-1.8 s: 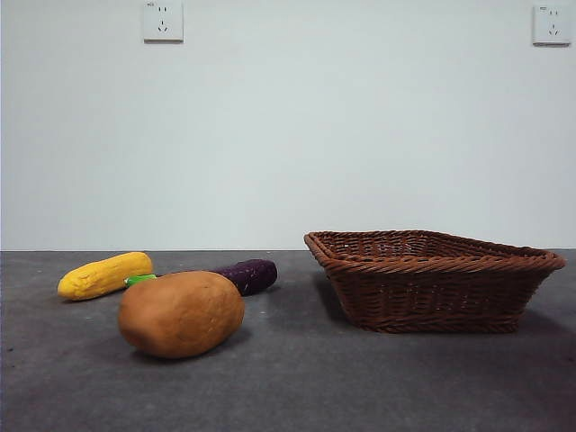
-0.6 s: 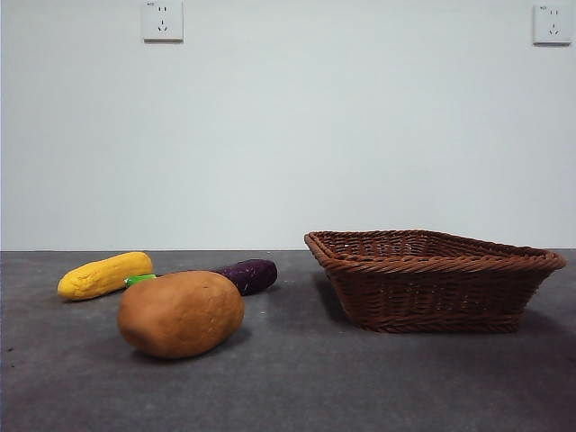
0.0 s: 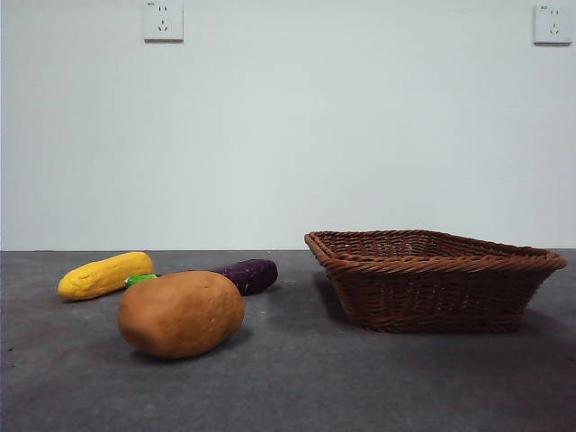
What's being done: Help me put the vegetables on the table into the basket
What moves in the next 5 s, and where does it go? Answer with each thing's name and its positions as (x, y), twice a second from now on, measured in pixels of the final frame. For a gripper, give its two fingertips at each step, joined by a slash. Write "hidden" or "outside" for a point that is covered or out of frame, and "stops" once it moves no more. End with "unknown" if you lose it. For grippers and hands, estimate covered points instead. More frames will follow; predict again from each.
yellow corn cob: (105, 275) (105, 275) (105, 275) (105, 275) (105, 275) (105, 275) (105, 275) (105, 275) (105, 275) (141, 227) (193, 164)
brown wicker basket: (435, 281) (435, 281) (435, 281) (435, 281) (435, 281) (438, 274) (454, 208) (460, 115) (461, 99) (462, 100) (465, 104)
left gripper: outside outside outside (80, 134)/(85, 132) (84, 116)/(90, 113) (64, 142)/(71, 139) (12, 190)/(41, 187) (57, 226)/(122, 220) (76, 269)/(144, 270) (116, 225)/(168, 224) (170, 165)/(209, 159)
right gripper: outside outside outside (518, 163)/(547, 174) (448, 227)/(522, 244) (472, 252)/(502, 251) (497, 181)/(511, 177) (536, 81)/(549, 78) (542, 62)/(555, 58) (544, 63)/(557, 59) (546, 66)/(558, 62)

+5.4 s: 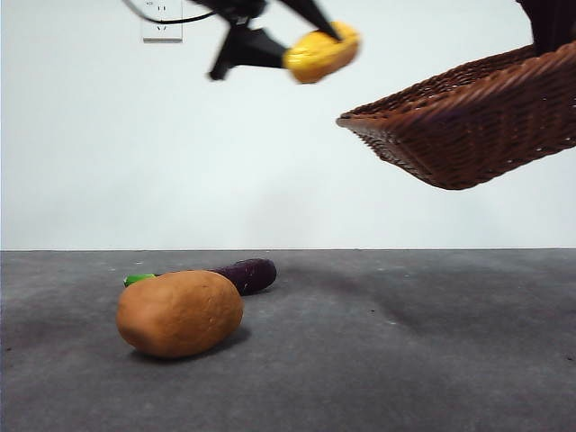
yellow corn cob: (321, 52) (376, 94) (384, 138) (394, 158) (407, 163) (407, 162) (407, 162) (407, 162) hidden hidden (398, 156)
brown potato: (181, 314) (181, 314) (181, 314) (181, 314) (181, 314) (180, 314) (203, 242) (305, 86) (397, 34) hidden (465, 129)
brown wicker basket: (472, 114) (453, 106) (457, 121) (463, 142) (469, 149) (468, 149) (468, 149) (459, 138) (435, 118) (439, 125) (464, 143)
left gripper: (293, 61)/(340, 41) (327, 92)/(382, 54) (239, 97)/(308, 27) (151, 164)/(220, 124) (149, 270)/(220, 265) (166, 283)/(230, 300) (182, 229)/(248, 245) (267, 87)/(348, 68) (360, 62)/(428, 3) (308, 108)/(371, 48) (213, 171)/(278, 158)
right gripper: (546, 72)/(559, 68) (518, 67)/(533, 64) (519, 87)/(533, 82) (526, 110)/(540, 104) (539, 118)/(552, 113) (538, 118)/(551, 112) (538, 118)/(551, 112) (525, 110)/(539, 105) (493, 94)/(510, 90) (499, 98)/(515, 93) (534, 109)/(547, 105)

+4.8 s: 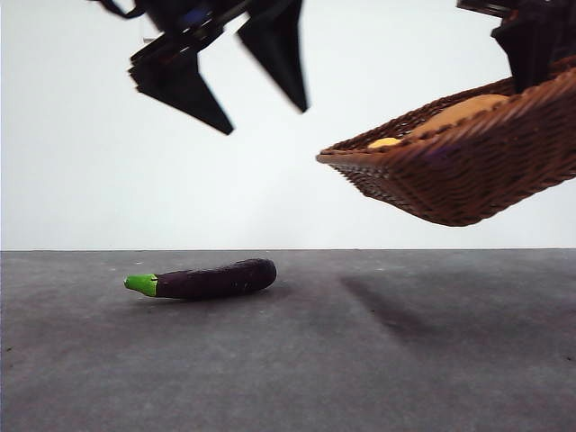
yellow corn cob: (392, 156) (404, 157) (409, 158) (409, 158) (409, 158) (409, 158) hidden hidden hidden (380, 253) (379, 256)
brown potato: (459, 128) (473, 130) (481, 131) (481, 131) (481, 131) (481, 131) hidden hidden hidden (424, 265) (424, 266)
purple eggplant: (203, 281) (203, 281) (203, 281) (203, 281) (210, 257) (272, 116) (333, 9) hidden hidden (432, 251) hidden
brown wicker basket: (463, 141) (466, 145) (468, 147) (468, 147) (468, 148) (459, 128) (430, 88) (416, 92) (437, 163) (450, 251) (453, 276)
left gripper: (230, 133)/(304, 111) (191, 217)/(246, 216) (196, 260)/(243, 264) (198, 273)/(238, 279) (204, 255)/(227, 261) (258, 116)/(287, 111) (323, 27)/(360, 6) (315, 31)/(366, 8) (288, 2)/(347, 0) outside outside
right gripper: (529, 108)/(543, 104) (540, 111)/(552, 106) (544, 113)/(556, 108) (544, 113)/(556, 109) (544, 113)/(556, 109) (533, 101)/(547, 97) (500, 61)/(516, 57) (478, 58)/(495, 55) (486, 144)/(501, 141) (486, 237)/(499, 235) (472, 255)/(527, 258)

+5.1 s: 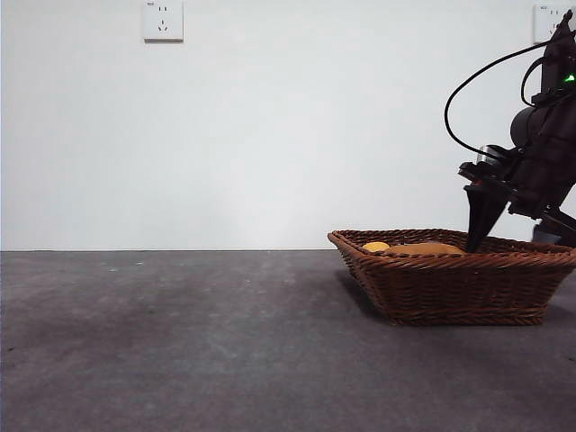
right gripper: (469, 254)/(535, 259) (522, 61)/(574, 67) outside outside outside outside (546, 19)/(574, 44) (546, 16)/(574, 42) (560, 25)/(574, 50) (553, 41)/(574, 58) outside

